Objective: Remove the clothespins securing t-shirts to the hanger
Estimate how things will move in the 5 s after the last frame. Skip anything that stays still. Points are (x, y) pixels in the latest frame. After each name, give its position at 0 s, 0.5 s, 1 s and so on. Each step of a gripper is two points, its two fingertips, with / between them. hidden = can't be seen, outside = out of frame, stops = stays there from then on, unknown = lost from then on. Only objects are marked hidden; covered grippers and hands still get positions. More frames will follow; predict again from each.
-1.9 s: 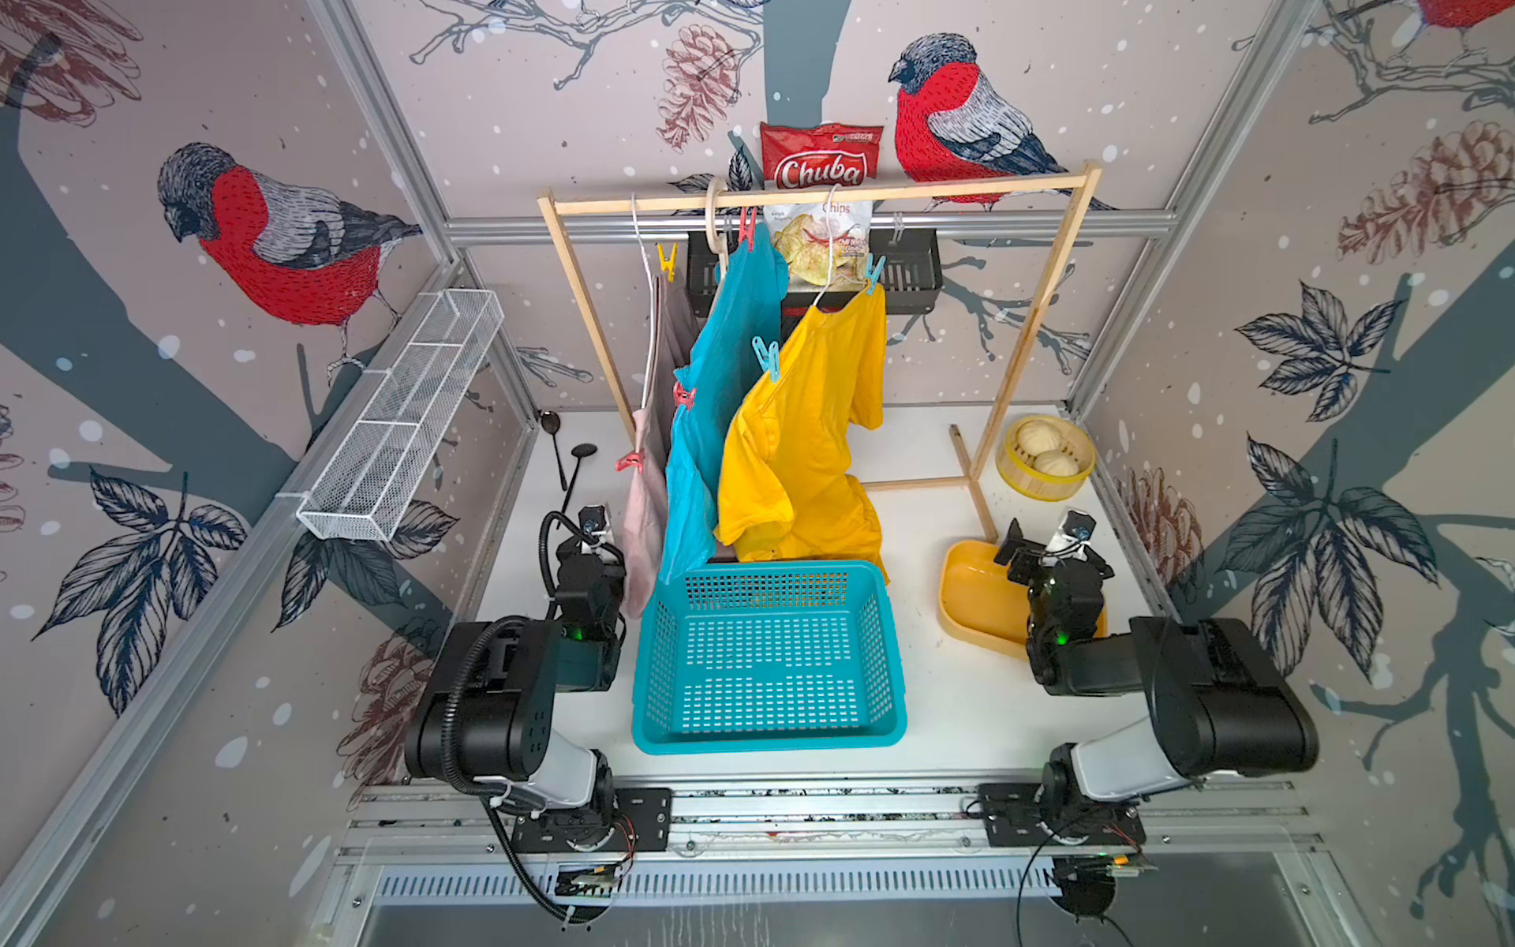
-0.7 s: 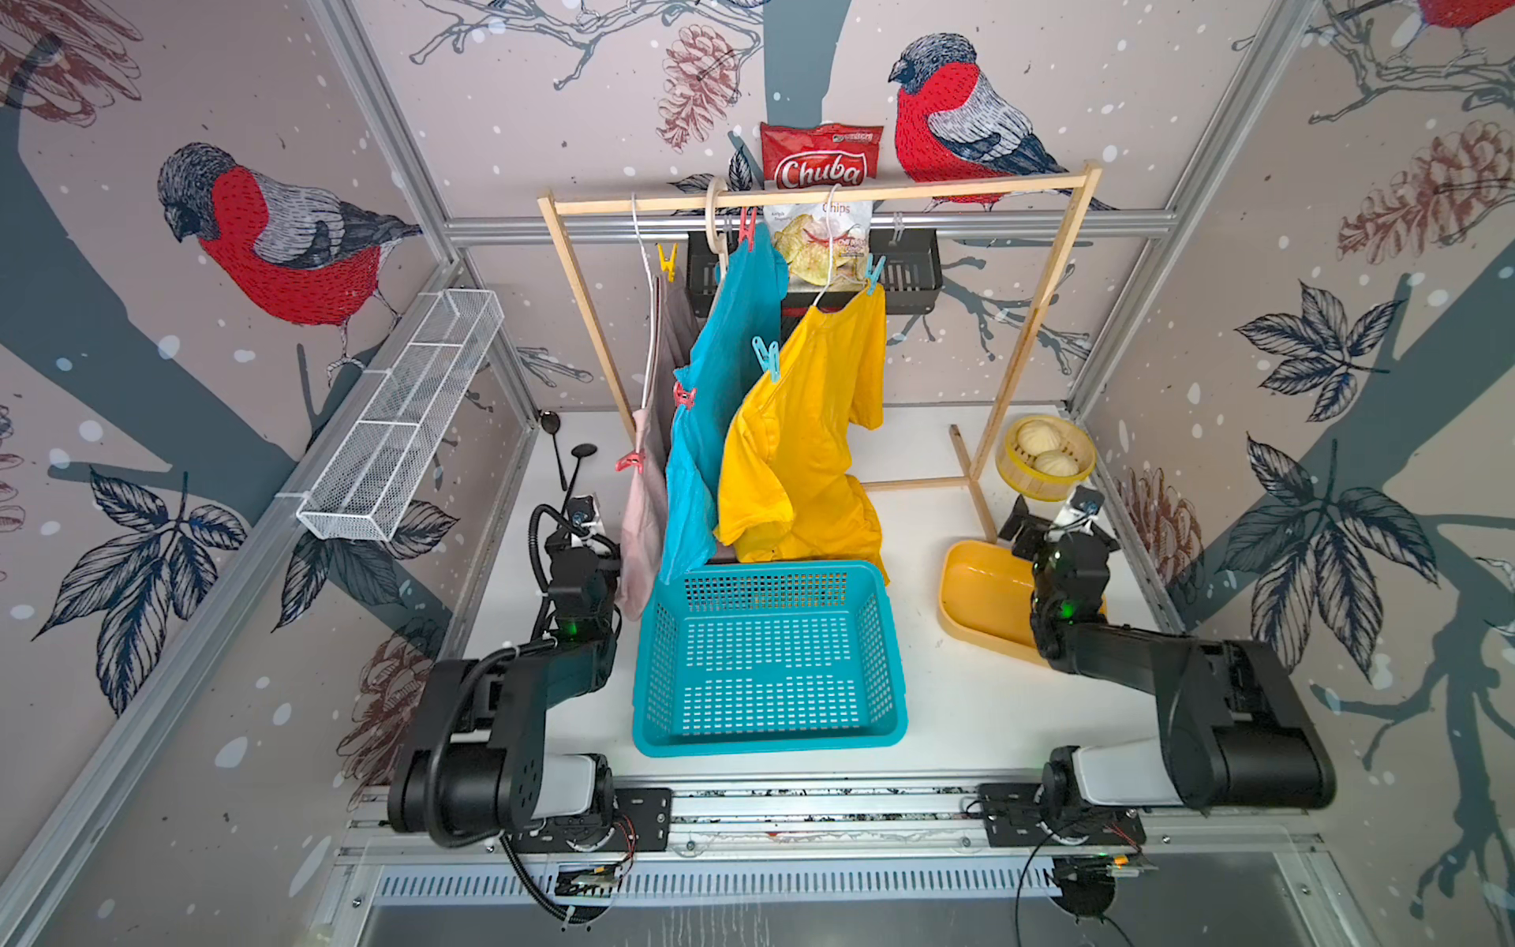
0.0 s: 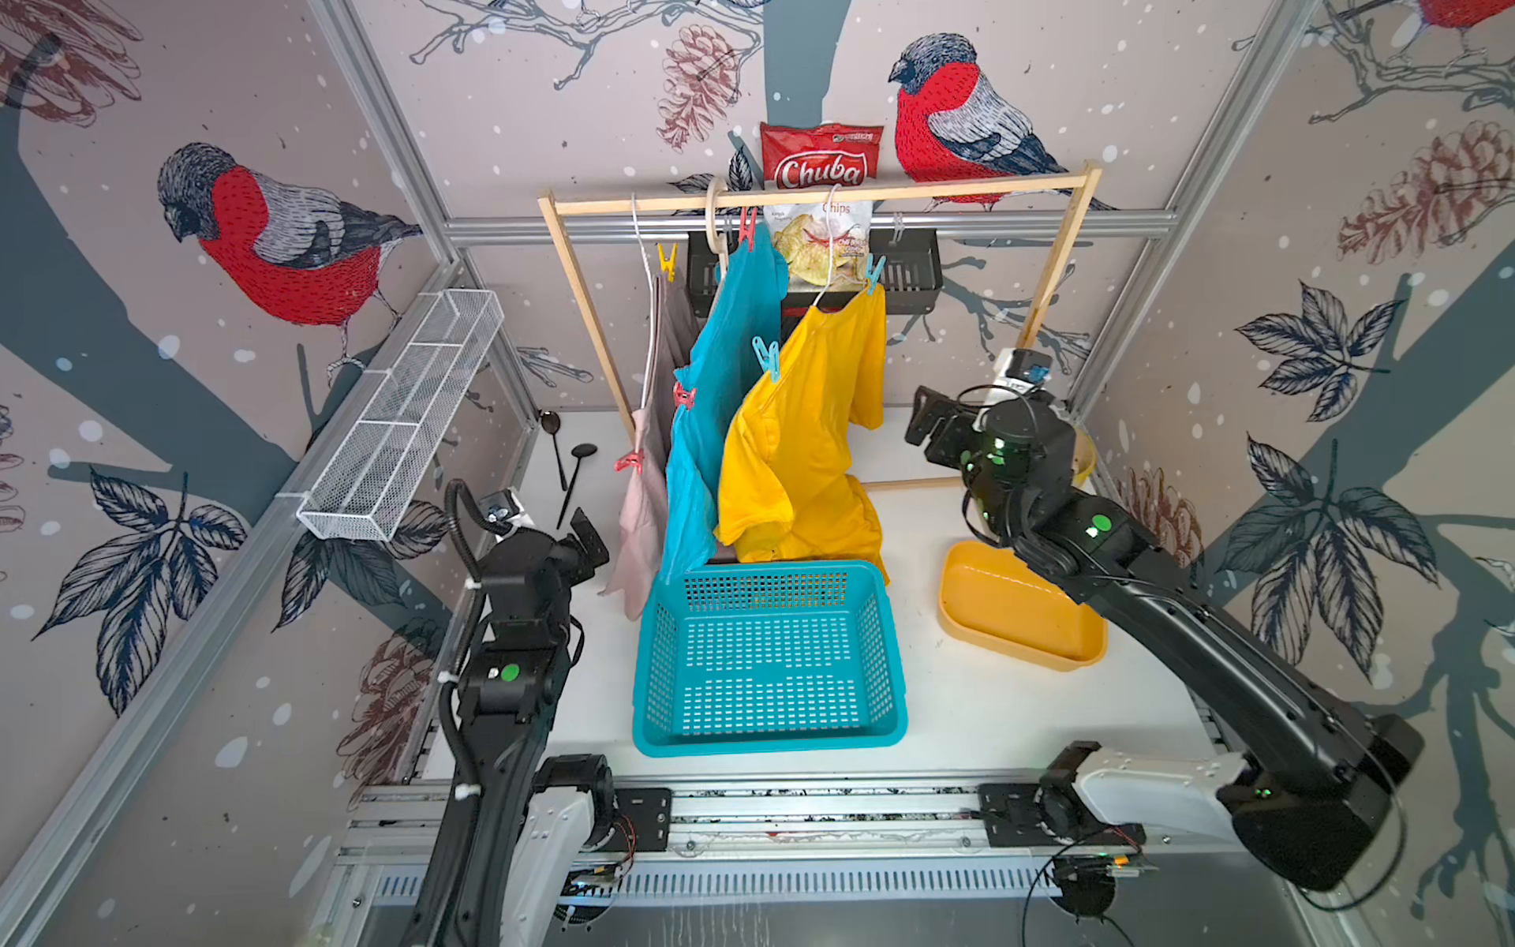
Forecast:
yellow t-shirt: (802, 440) (802, 440) (802, 440) (836, 445) (855, 451) (875, 458) (895, 464) (916, 456) (937, 448) (959, 440) (1051, 449)
white wire hanger: (819, 301) (819, 301) (819, 301) (862, 303) (890, 298) (918, 294) (947, 289) (963, 281) (978, 273) (994, 265) (1085, 234)
light blue clothespin: (767, 357) (767, 357) (767, 357) hidden hidden hidden hidden hidden hidden (1042, 327) (1203, 331)
light blue clothespin: (874, 272) (874, 272) (874, 272) (897, 272) hidden hidden hidden hidden hidden (942, 272) (972, 237)
robot's left gripper: (512, 542)/(579, 513) (586, 545)/(640, 534) (591, 553)/(647, 544) (617, 544)/(648, 541) (609, 534)/(643, 531) (604, 500)/(641, 499) (602, 483)/(640, 483) (605, 472)/(644, 473) (611, 472)/(649, 474) (605, 466)/(644, 468) (599, 404)/(641, 416)
robot's right gripper: (919, 391)/(983, 410) (742, 402)/(822, 410) (733, 381)/(809, 391) (802, 388)/(842, 391) (825, 365)/(868, 362) (850, 336)/(896, 328) (912, 317)/(961, 301) (958, 339)/(1004, 315) (965, 300)/(1011, 271) (1000, 326)/(1048, 292) (1164, 326)/(1222, 280)

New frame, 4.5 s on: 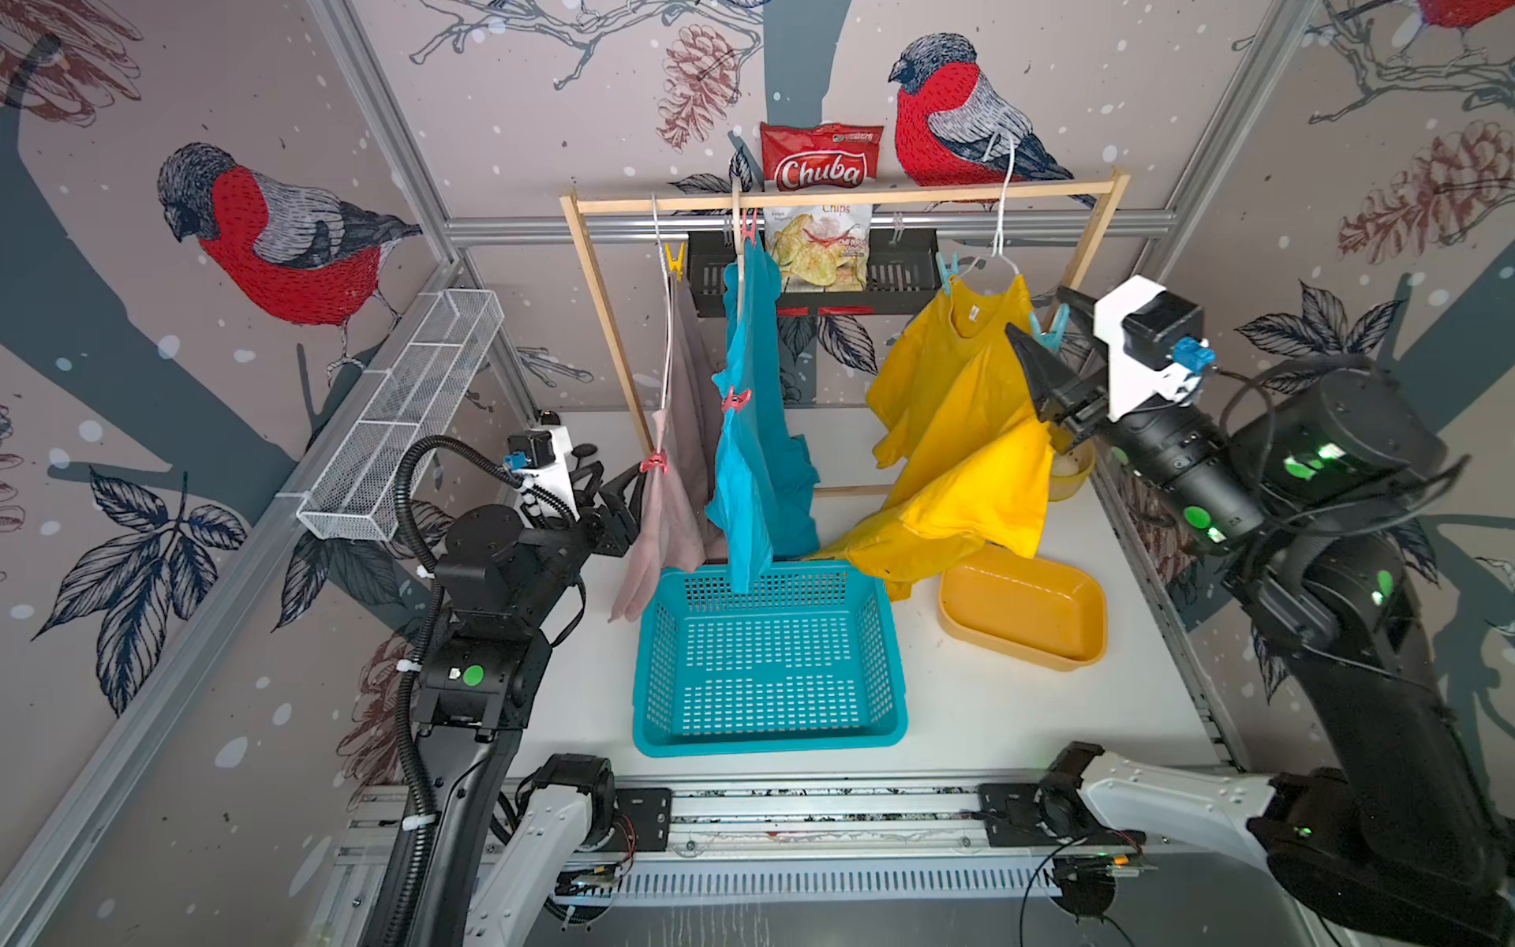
yellow t-shirt: (963, 443) (1057, 449) (984, 503) (934, 520) (922, 525) (918, 518) (911, 487) (901, 429) (807, 385) (746, 477) (736, 503)
white wire hanger: (999, 263) (1091, 231) (951, 293) (891, 332) (877, 342) (876, 334) (869, 306) (854, 255) (668, 238) (690, 294) (726, 331)
light blue clothespin: (1051, 327) (1214, 331) (1088, 358) (1008, 381) (985, 384) (994, 379) (1007, 335) (1019, 246) (897, 171) (858, 264) (871, 323)
light blue clothespin: (944, 272) (974, 235) (849, 303) (806, 362) hidden hidden hidden hidden hidden hidden hidden
robot's left gripper: (603, 463)/(643, 466) (601, 399)/(643, 411) (687, 256)/(720, 280) (818, 263)/(844, 281) (860, 289)/(880, 312) (897, 297)/(898, 298) (898, 251)/(901, 252) (825, 196)/(829, 197) (606, 150)/(610, 152) (659, 248)/(664, 249) (668, 209)/(673, 211)
robot's right gripper: (1008, 327)/(1056, 292) (1175, 328)/(1232, 280) (1055, 370)/(1088, 315) (976, 396)/(1000, 344) (958, 396)/(982, 348) (958, 399)/(985, 354) (996, 388)/(1072, 313) (1048, 374)/(1133, 324) (1025, 396)/(1103, 347) (918, 452)/(985, 416) (907, 463)/(974, 440)

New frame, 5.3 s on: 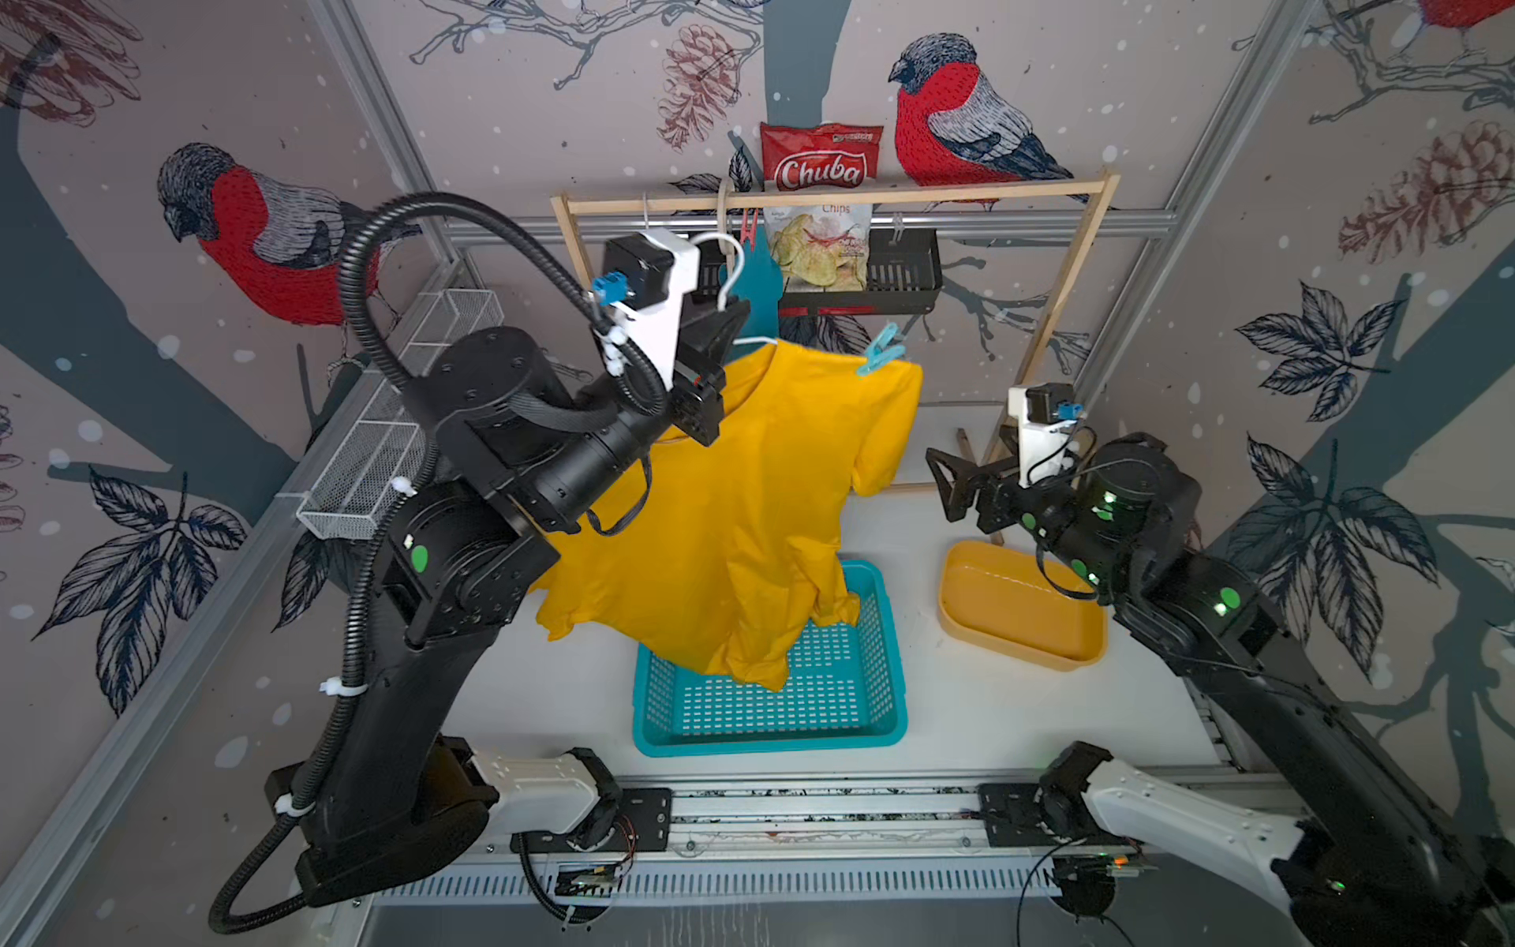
yellow t-shirt: (734, 509) (769, 563) (762, 578) (759, 589) (762, 593) (762, 593) (762, 594) (762, 593) (762, 590) (760, 581) (739, 572)
white wire hanger: (743, 348) (791, 459) (793, 478) (787, 496) (786, 504) (783, 504) (779, 502) (775, 498) (771, 493) (765, 484) (746, 468)
light blue clothespin: (881, 350) (900, 466) (904, 495) (899, 518) (902, 527) (906, 524) (913, 521) (906, 527) (904, 526) (926, 490) hidden
robot's left gripper: (744, 304)/(747, 306) (790, 415)/(793, 417) (807, 438)/(809, 440) (803, 465)/(805, 467) (797, 468)/(799, 471) (794, 435)/(795, 437) (798, 466)/(800, 468) (798, 463)/(799, 466) (793, 460)/(794, 462) (782, 449)/(784, 451) (754, 416)/(757, 419)
robot's right gripper: (930, 452)/(999, 430) (930, 452)/(994, 415) (908, 475)/(962, 431) (887, 488)/(935, 442) (908, 472)/(949, 434) (904, 524)/(923, 479) (898, 536)/(914, 491) (897, 531)/(903, 506) (894, 523)/(896, 519) (922, 484)/(928, 477) (1027, 504)/(1038, 506)

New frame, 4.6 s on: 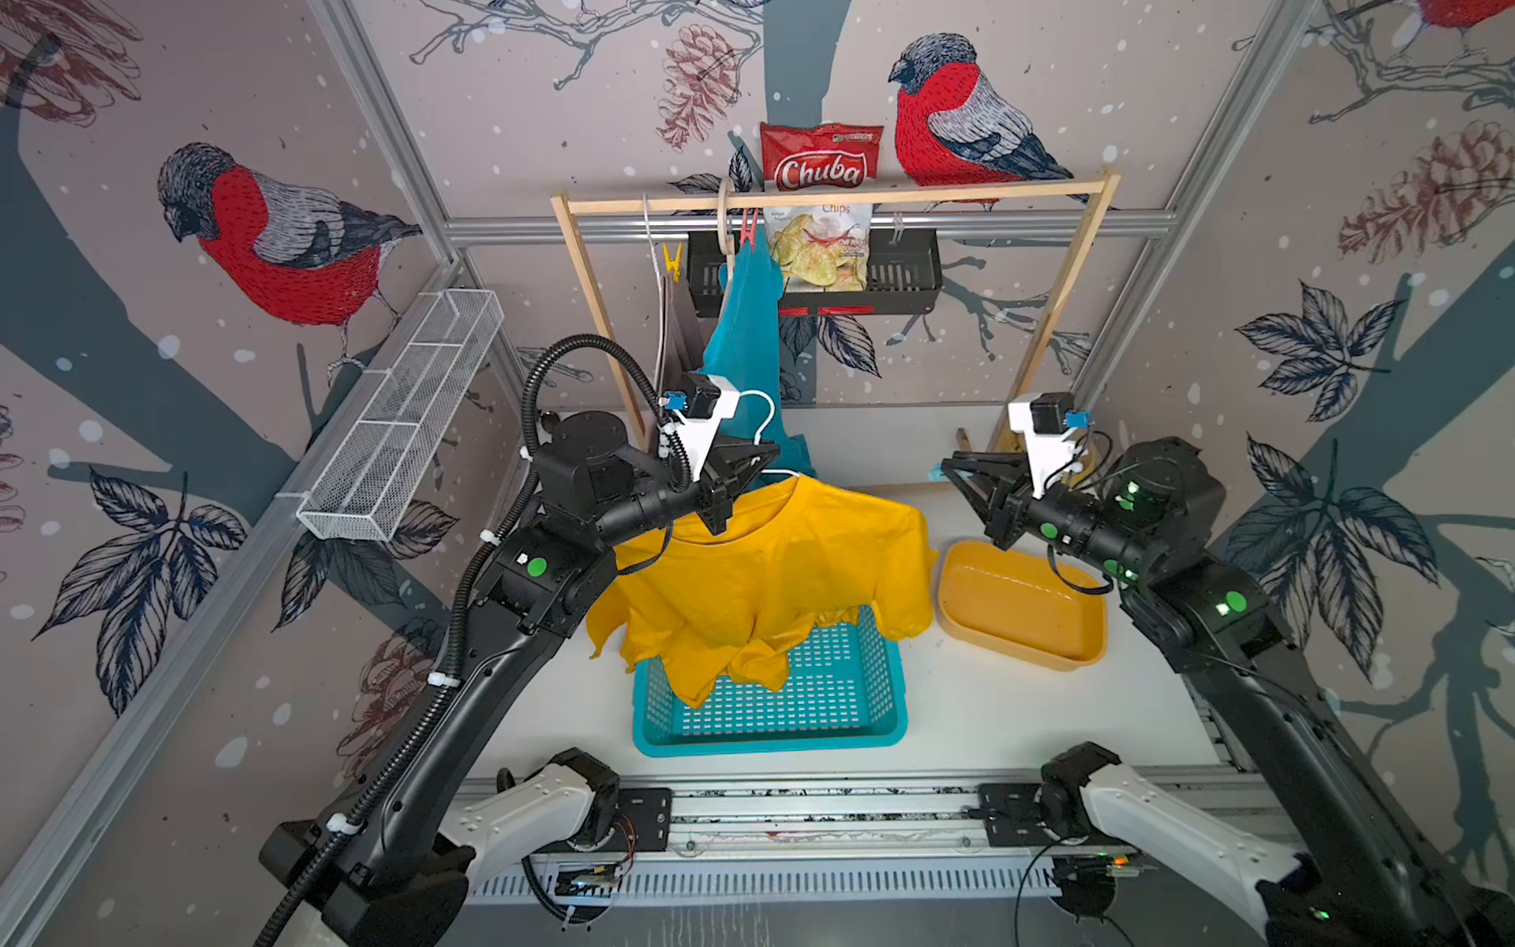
yellow t-shirt: (757, 580) (734, 570) (748, 578) (767, 587) (783, 590) (815, 593) (819, 575) (834, 581) stops
white wire hanger: (760, 481) (742, 465) (774, 478) (810, 495) (817, 494) (838, 489) (863, 473) (883, 494) stops
light blue clothespin: (942, 471) hidden hidden (1037, 639) (1037, 639) (1037, 639) (1037, 639) hidden hidden hidden hidden
light blue clothespin: hidden hidden hidden hidden hidden hidden (724, 462) (727, 489) (731, 508) stops
robot's left gripper: (774, 445)/(776, 447) (755, 418)/(757, 421) (765, 431)/(767, 434) (832, 459)/(834, 461) (831, 473)/(833, 475) (810, 445)/(826, 473) (686, 421)/(722, 468) (713, 442)/(737, 494) (731, 484)/(734, 497) (725, 476)/(738, 518) (733, 497)/(734, 499)
robot's right gripper: (944, 463)/(952, 458) (1031, 522)/(1045, 526) (1005, 503)/(1054, 518) (832, 501)/(877, 461) (834, 511)/(845, 498) (874, 497)/(876, 493) (895, 495)/(896, 492) (915, 522)/(915, 518) stops

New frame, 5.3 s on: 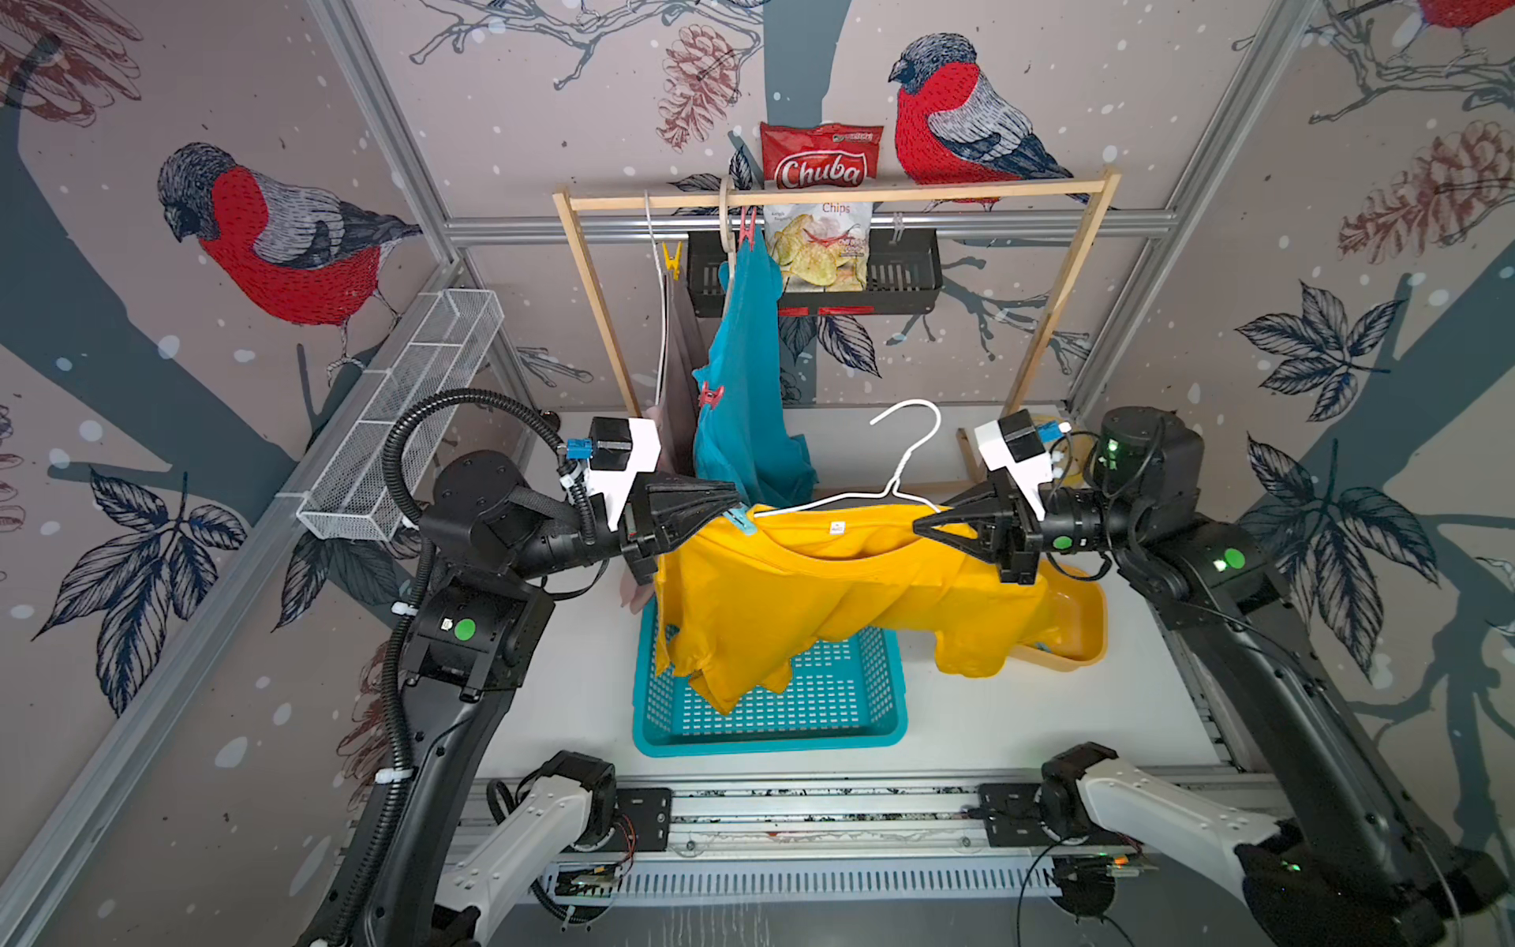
yellow t-shirt: (833, 590) (836, 587) (818, 617) (806, 631) (795, 642) (793, 646) (793, 648) (796, 647) stops
white wire hanger: (883, 497) (883, 490) (806, 539) (784, 565) (776, 585) stops
light blue clothespin: (741, 518) (724, 492) (713, 473) (704, 491) (695, 518) (715, 522) (742, 520) (757, 518) hidden hidden (999, 601)
robot's left gripper: (735, 489)/(736, 493) (717, 459)/(719, 463) (703, 435)/(705, 438) (663, 455)/(666, 456) (675, 504)/(677, 503) (709, 482)/(711, 482) (732, 497)/(734, 497) (733, 503)/(759, 514) (793, 554)/(818, 568) (785, 561)/(806, 568) (772, 558)/(786, 561)
robot's right gripper: (914, 525)/(914, 521) (915, 521)/(915, 517) (857, 546)/(857, 543) (786, 607)/(787, 602) (771, 589)/(807, 553) (761, 538)/(807, 494) (738, 529)/(749, 517) (792, 513)/(799, 506) (1005, 536)/(1014, 538) (992, 561)/(1033, 575) (877, 540)/(916, 537)

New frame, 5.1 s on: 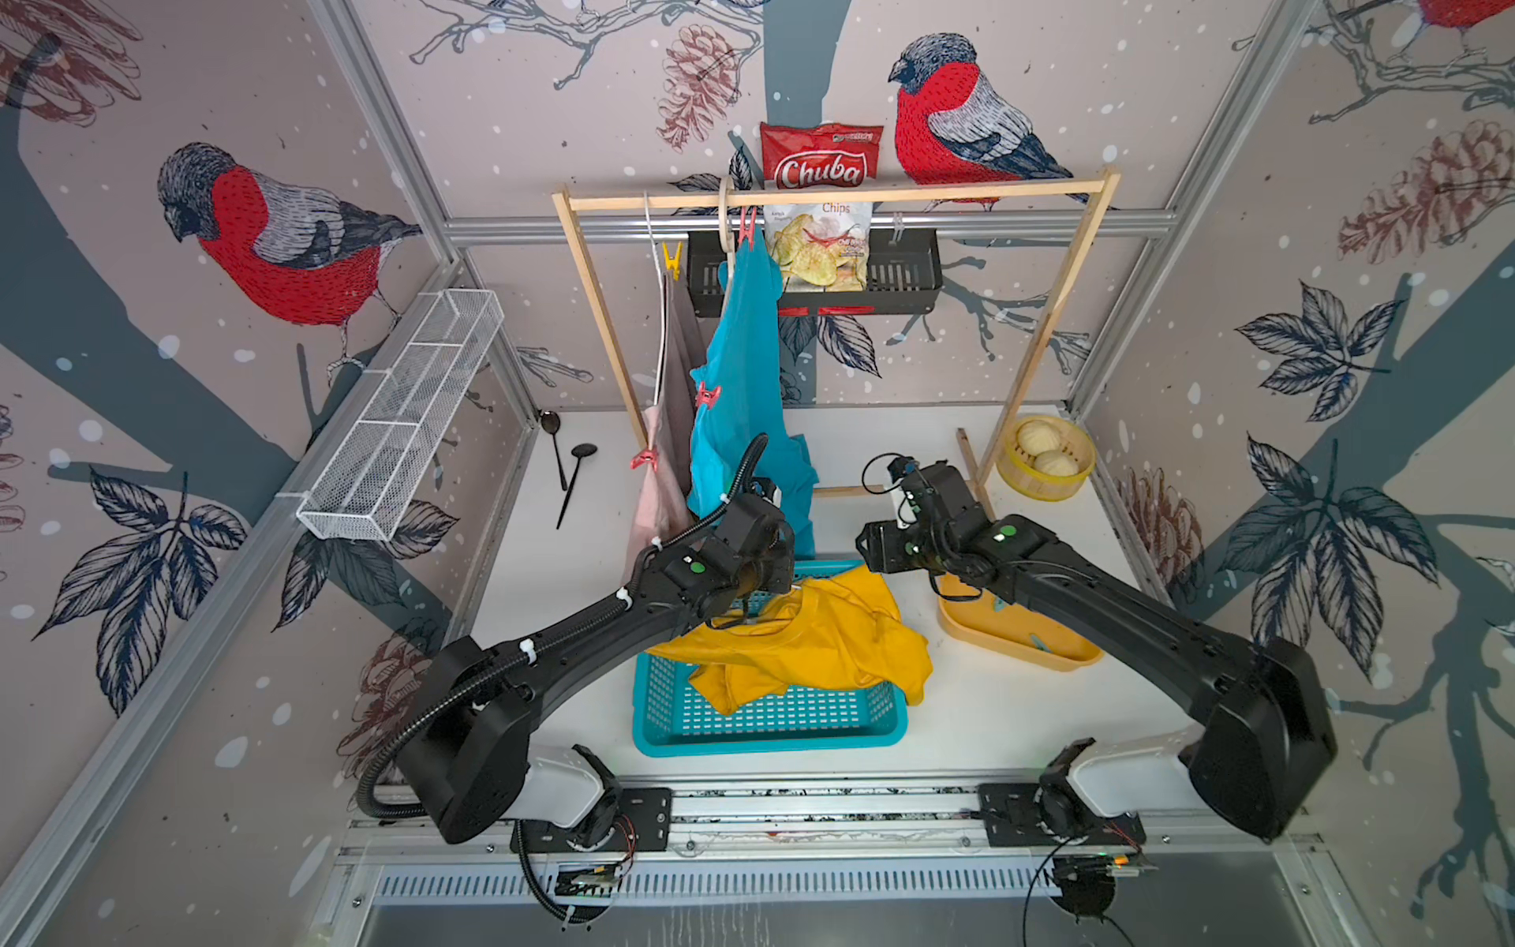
yellow t-shirt: (805, 642) (800, 644) (800, 644) (802, 634) (778, 599) (748, 567) (729, 563) (718, 566) (727, 562) (744, 556) (748, 552)
white wire hanger: (774, 592) (774, 594) (774, 594) (773, 569) (749, 515) (731, 473) (719, 466) (710, 473) (714, 473) (723, 466) (729, 450)
robot's left gripper: (776, 554)/(787, 556) (778, 567)/(792, 569) (781, 578)/(794, 580) (789, 546)/(792, 547) (759, 491)/(761, 493) (723, 392)/(726, 395) (728, 421)/(730, 423) (714, 434)/(716, 437) (725, 465)/(727, 467) (726, 442)/(728, 445) (718, 427)/(720, 430)
robot's right gripper: (858, 543)/(896, 538) (841, 548)/(879, 541) (839, 548)/(876, 541) (844, 533)/(881, 525) (841, 505)/(869, 475) (868, 475)/(899, 440) (889, 502)/(930, 464) (864, 526)/(900, 492) (872, 498)/(875, 495) (946, 484)/(948, 483) (943, 482)/(946, 482)

